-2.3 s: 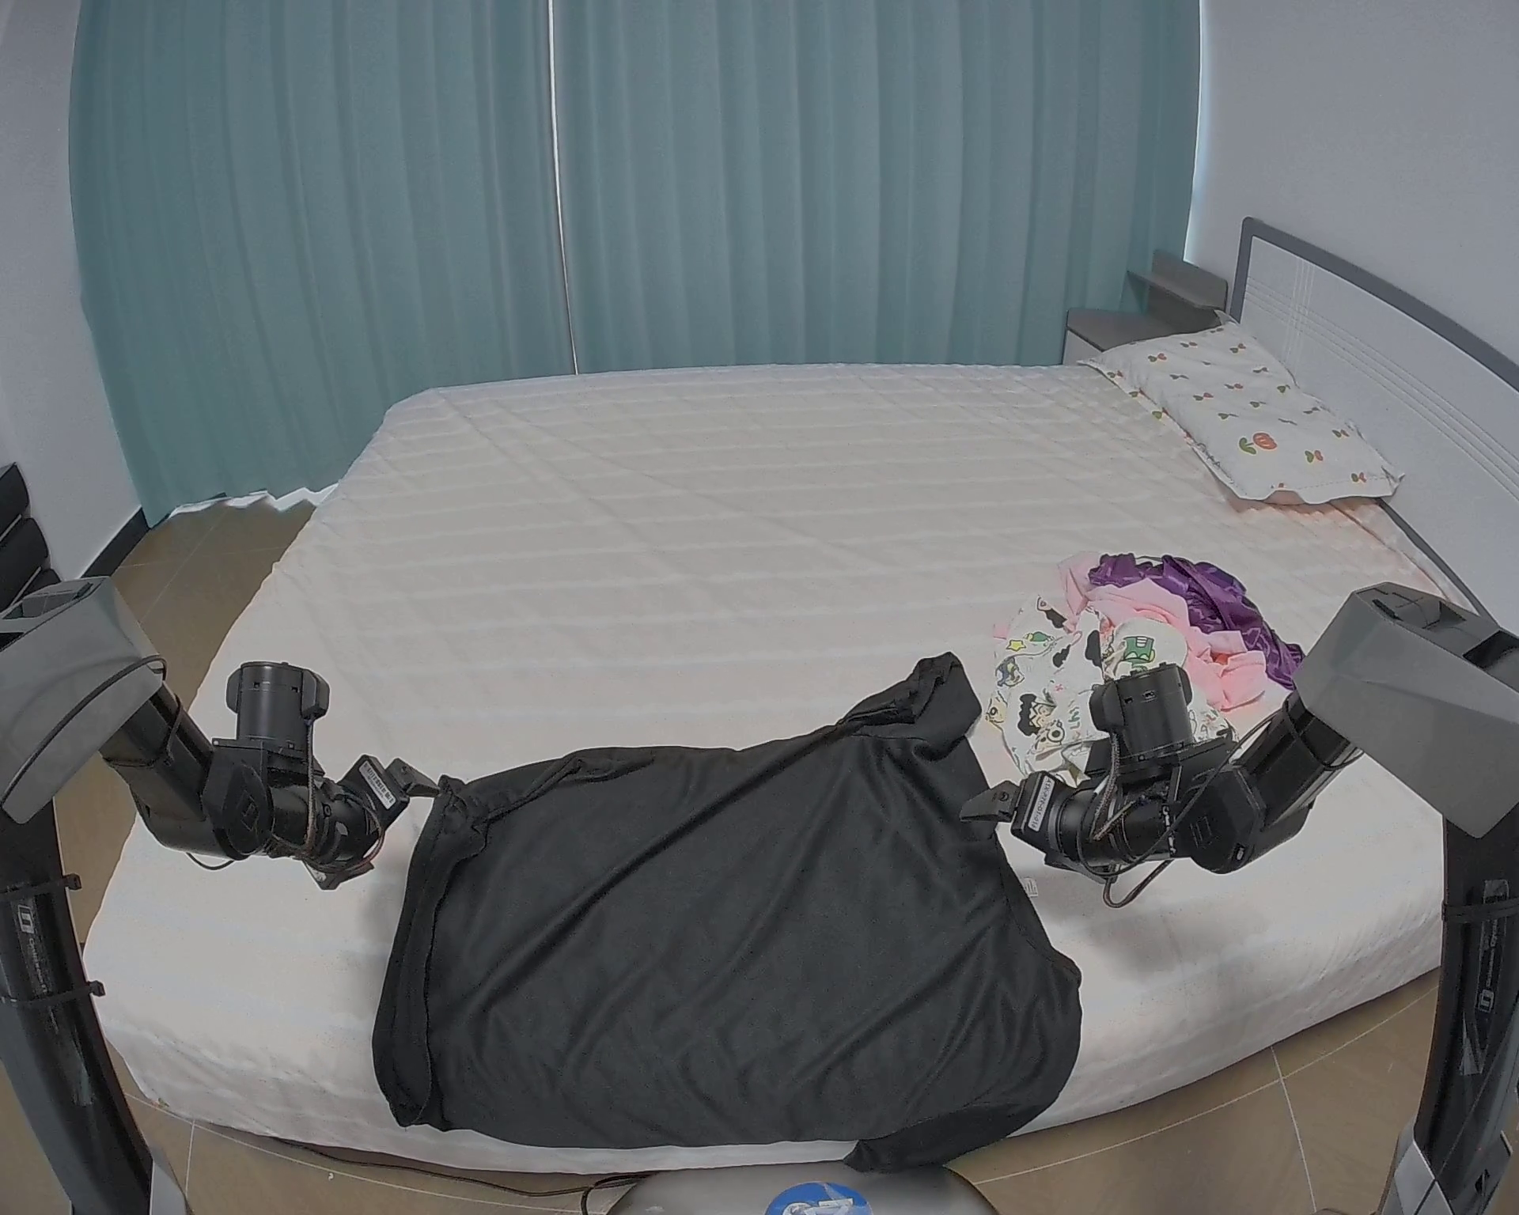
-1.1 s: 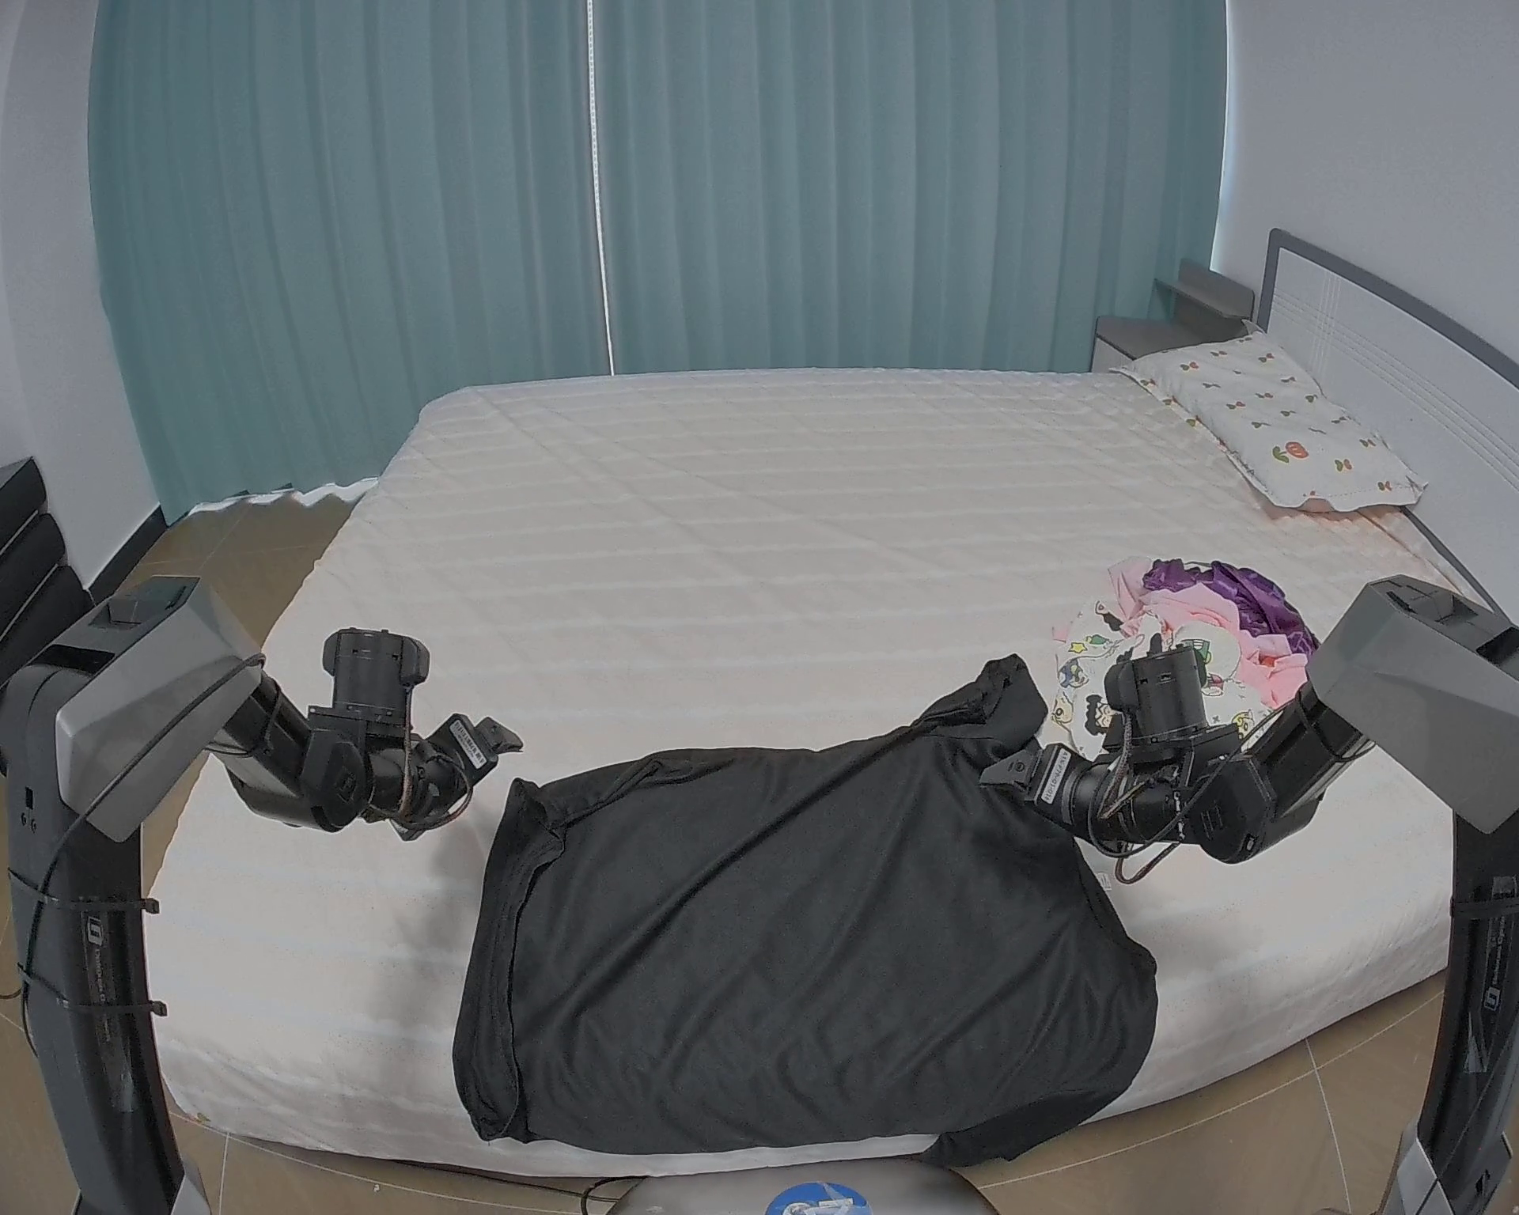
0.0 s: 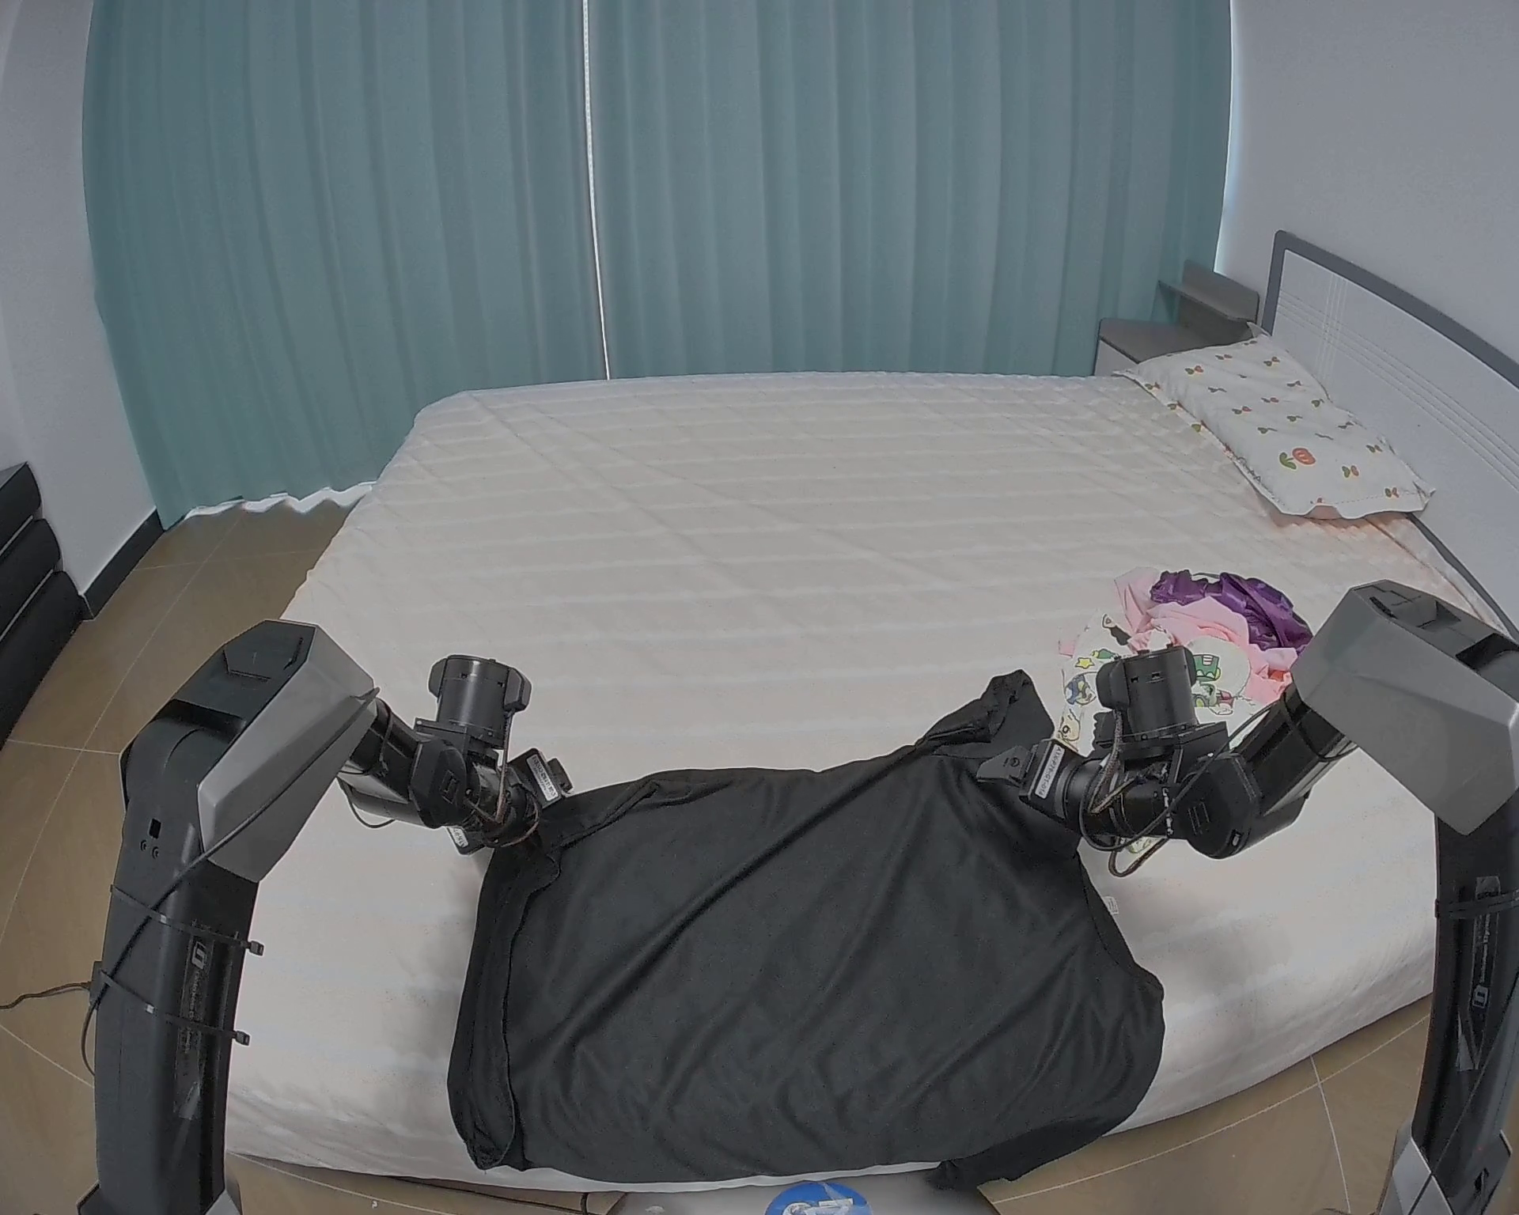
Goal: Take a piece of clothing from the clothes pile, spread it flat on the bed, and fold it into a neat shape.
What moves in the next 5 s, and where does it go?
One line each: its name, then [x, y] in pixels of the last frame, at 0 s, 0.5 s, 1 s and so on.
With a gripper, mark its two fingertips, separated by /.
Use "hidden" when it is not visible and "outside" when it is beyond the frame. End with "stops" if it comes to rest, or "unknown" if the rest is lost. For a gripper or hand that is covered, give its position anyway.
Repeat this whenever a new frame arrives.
black T-shirt: [812, 963] [812, 963] [812, 954] [817, 929] [822, 905] [826, 882] [827, 864] [828, 847] [828, 845] [826, 845] [814, 850]
robot's left gripper: [503, 827]/[567, 791] [534, 807]/[538, 804] [500, 761]/[505, 758] [472, 705]/[476, 701] [455, 739]/[517, 684] [441, 782]/[505, 720] [432, 899]/[501, 835] [466, 947]/[555, 901] [474, 921]/[575, 896] [427, 955]/[527, 937] [358, 982]/[455, 961]
robot's right gripper: [988, 763]/[1066, 810] [983, 749]/[1054, 783] [1013, 682]/[1017, 684] [1034, 537]/[1038, 540] [996, 607]/[1061, 648] [1021, 641]/[1091, 684] [1052, 733]/[1121, 785] [1065, 792]/[1124, 857] [1055, 808]/[1115, 870] stops

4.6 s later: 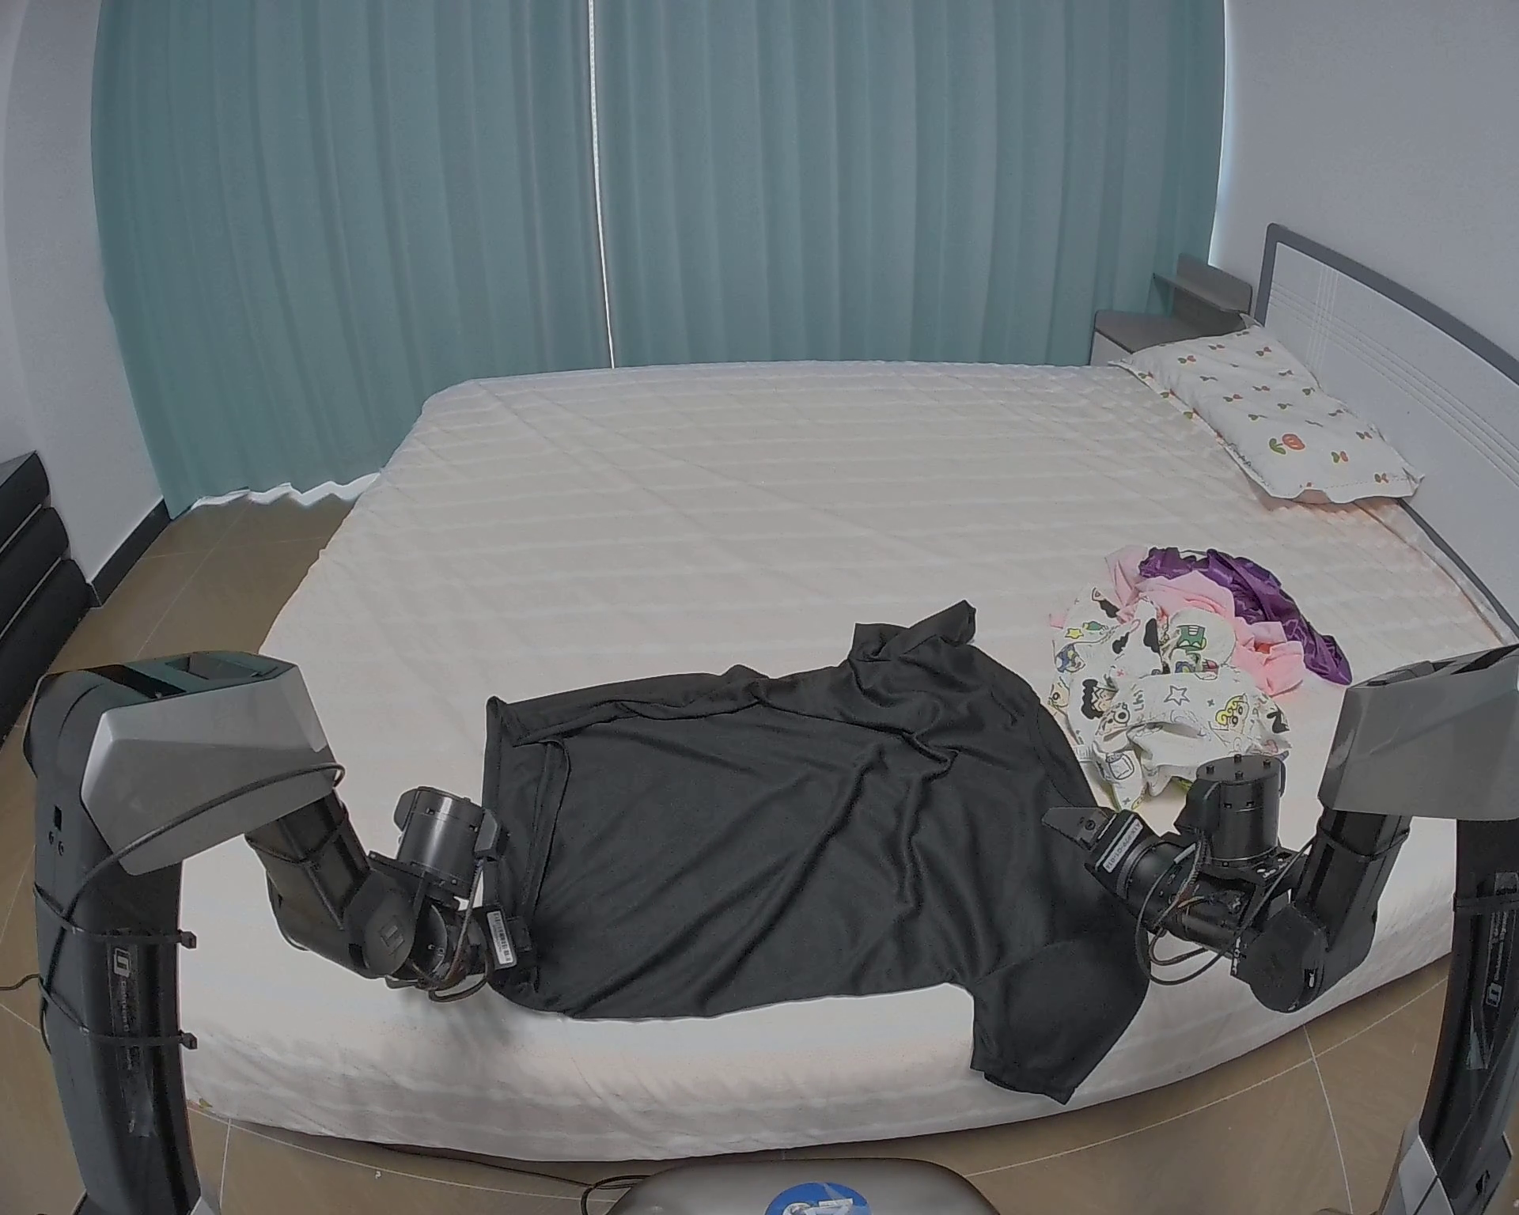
black T-shirt: [826, 845] [814, 850] [814, 850] [814, 853] [815, 873] [816, 892] stops
robot's left gripper: [410, 962]/[510, 944] [347, 985]/[444, 964] [341, 951]/[434, 919] [384, 861]/[471, 814] [442, 778]/[523, 726] [479, 769]/[551, 712] [519, 744]/[527, 737] [496, 714]/[500, 710] [459, 707]/[513, 649] [442, 747]/[500, 682] [428, 864]/[487, 796]

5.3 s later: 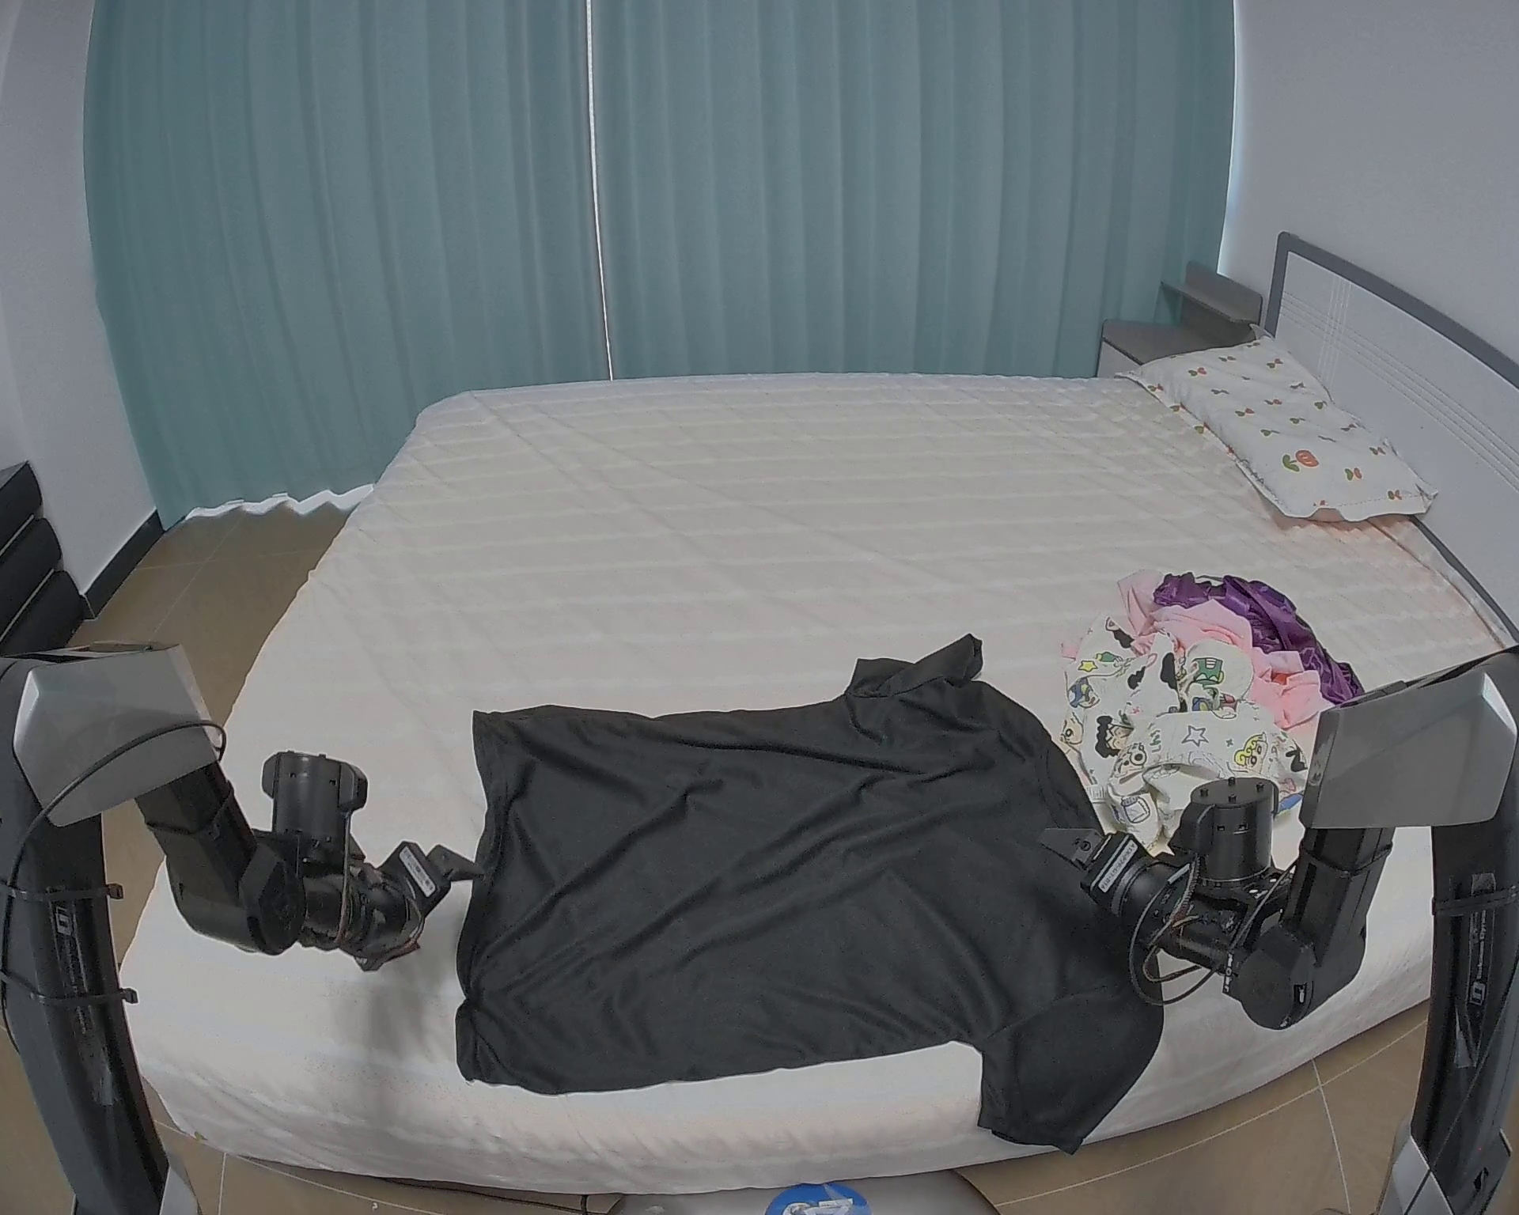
black T-shirt: [812, 888] [812, 888] [812, 888] [807, 889] [803, 891] [800, 892] [800, 892] [804, 896] [805, 911] [813, 921] [819, 916]
robot's left gripper: [418, 950]/[483, 886] [438, 1027]/[523, 984] [437, 1042]/[503, 1024] [461, 1052]/[466, 1051] [412, 1065]/[418, 1064] [402, 1050]/[408, 1049] [404, 1047]/[410, 1046] [402, 1063]/[408, 1063] [386, 1111]/[392, 1111] [353, 1095]/[431, 1099] [361, 1073]/[462, 1065]
robot's right gripper: [1048, 831]/[1107, 892] [1049, 834]/[1108, 894] [1050, 835]/[1108, 895] [1051, 834]/[1109, 895] [1061, 871]/[1129, 915] [1081, 912]/[1155, 939] [1086, 921]/[1142, 941] [1157, 947]/[1161, 948] [1173, 960]/[1177, 961] [1142, 959]/[1198, 970] [1143, 896]/[1206, 936]

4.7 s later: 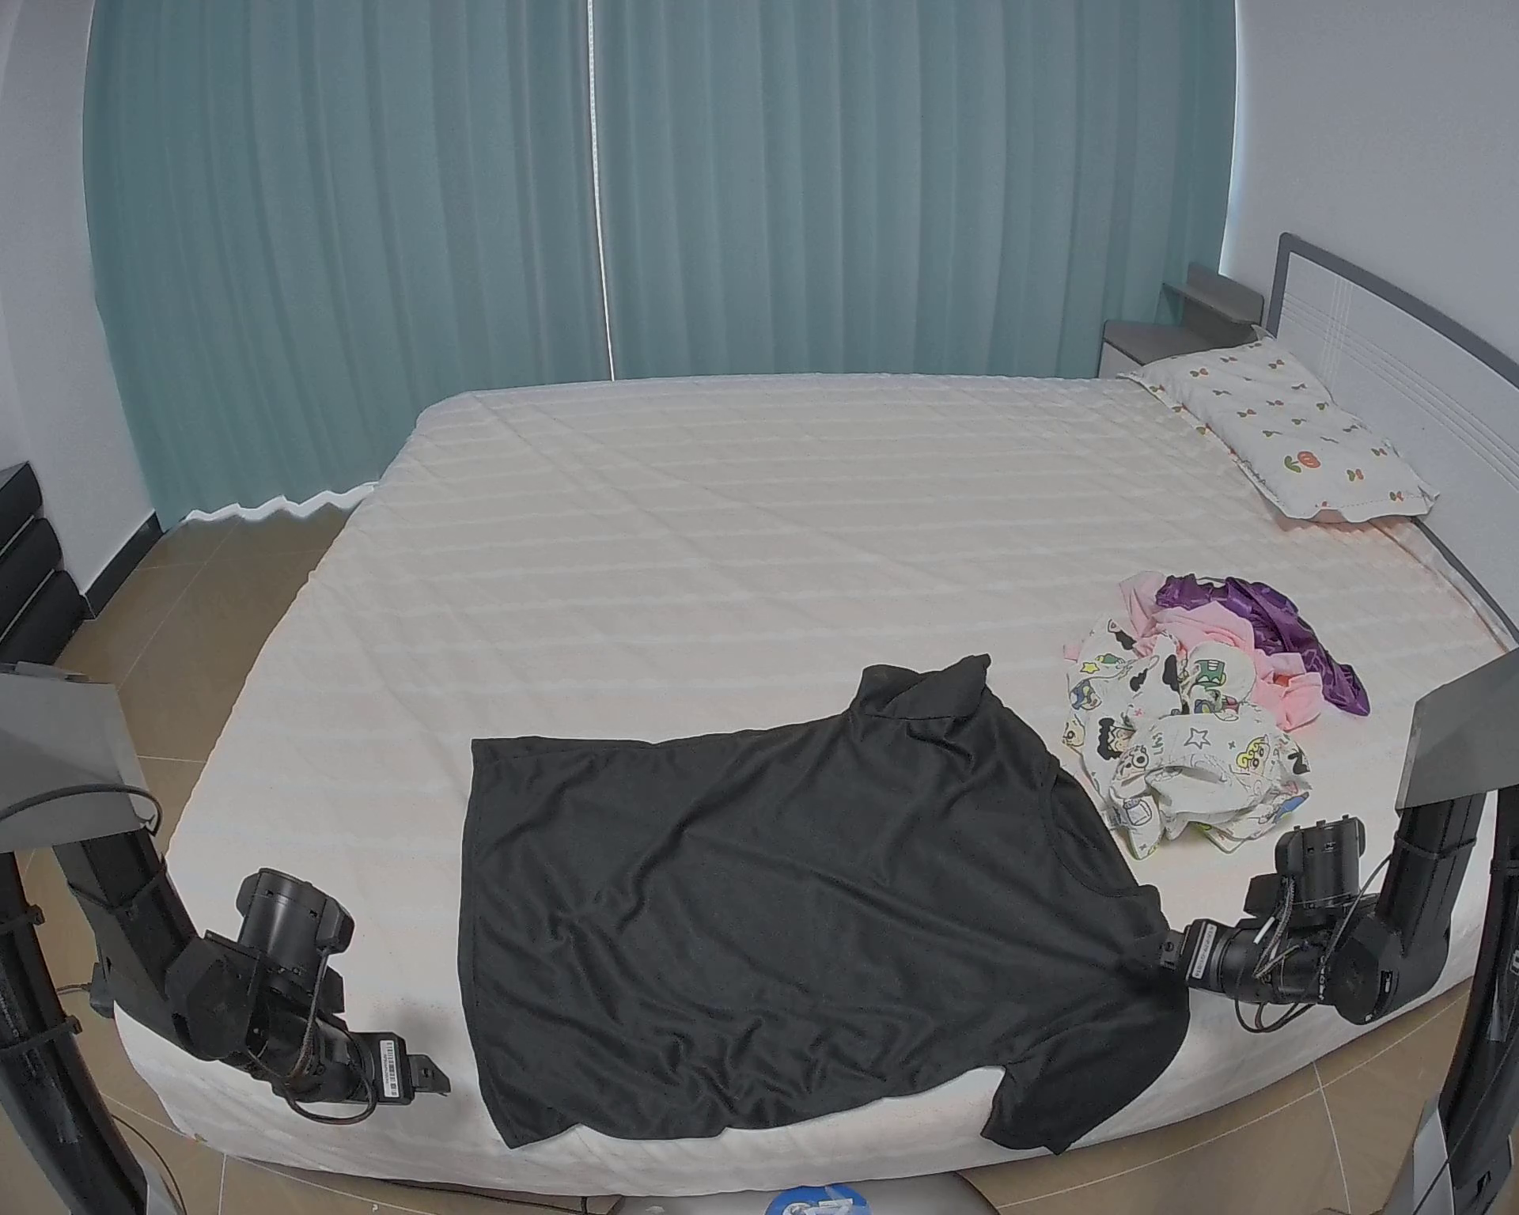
black T-shirt: [819, 923] [819, 911] [818, 870] [816, 838] [816, 838] [815, 838] [808, 836] [800, 835] stops
robot's left gripper: [341, 1081]/[446, 1082] [375, 1075]/[473, 1063] [416, 1001]/[504, 967] [463, 995]/[561, 1004] [468, 997]/[563, 1025] [492, 990]/[565, 1012] [492, 1014]/[498, 1016] [458, 987]/[464, 988] [459, 1023]/[484, 1027] [435, 1019]/[531, 1035] [472, 1035]/[518, 1045]
robot's right gripper: [1132, 936]/[1203, 962] [1150, 898]/[1209, 944] [1149, 893]/[1208, 940] [1144, 895]/[1203, 940] [1139, 897]/[1198, 941] [1138, 899]/[1197, 943] [1133, 907]/[1193, 950] [1123, 902]/[1184, 943] [1093, 912]/[1157, 950] [1082, 915]/[1147, 951] [1078, 917]/[1143, 952]

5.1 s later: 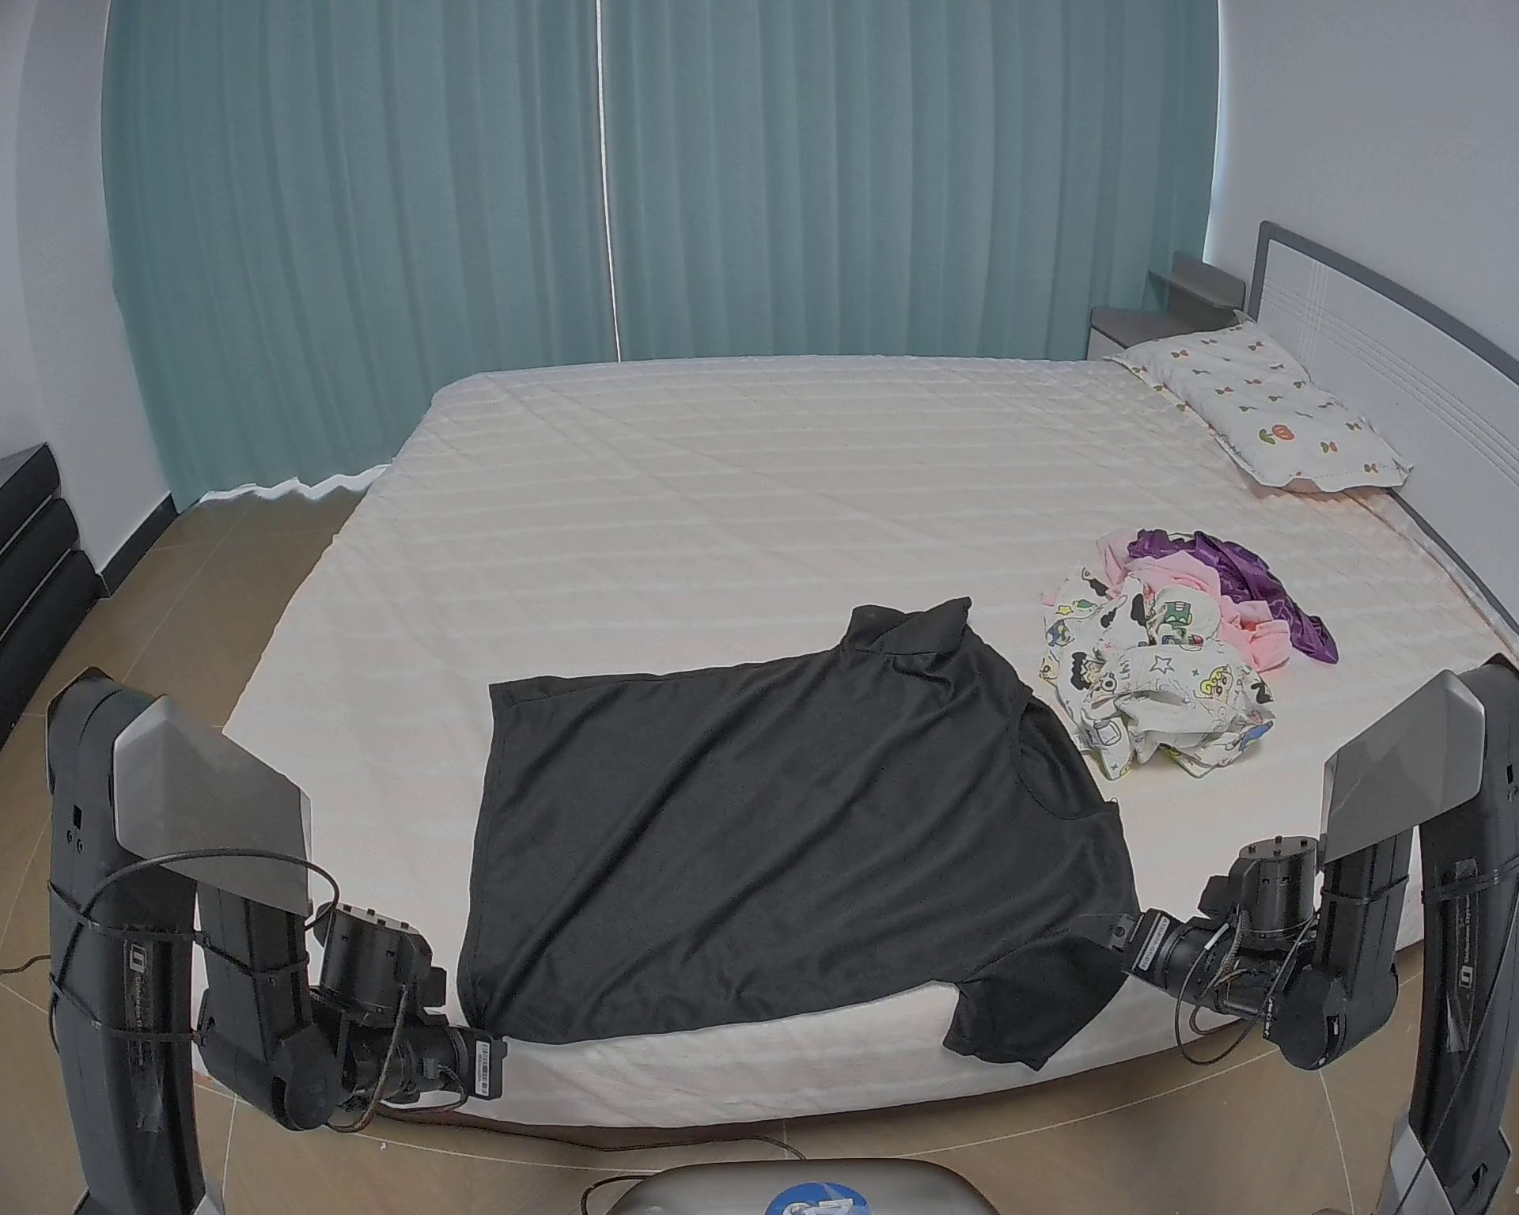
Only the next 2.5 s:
black T-shirt: [797, 842] [797, 842] [799, 839] [800, 838] [796, 815] [793, 811]
robot's left gripper: [483, 1044]/[499, 1047] [477, 1022]/[482, 1023] [458, 991]/[463, 991] [458, 984]/[463, 983] stops
robot's right gripper: [1078, 915]/[1142, 950] [1080, 906]/[1144, 942] [1119, 856]/[1181, 894] [1114, 867]/[1130, 875] [1110, 776]/[1114, 778] [1088, 765]/[1151, 801]

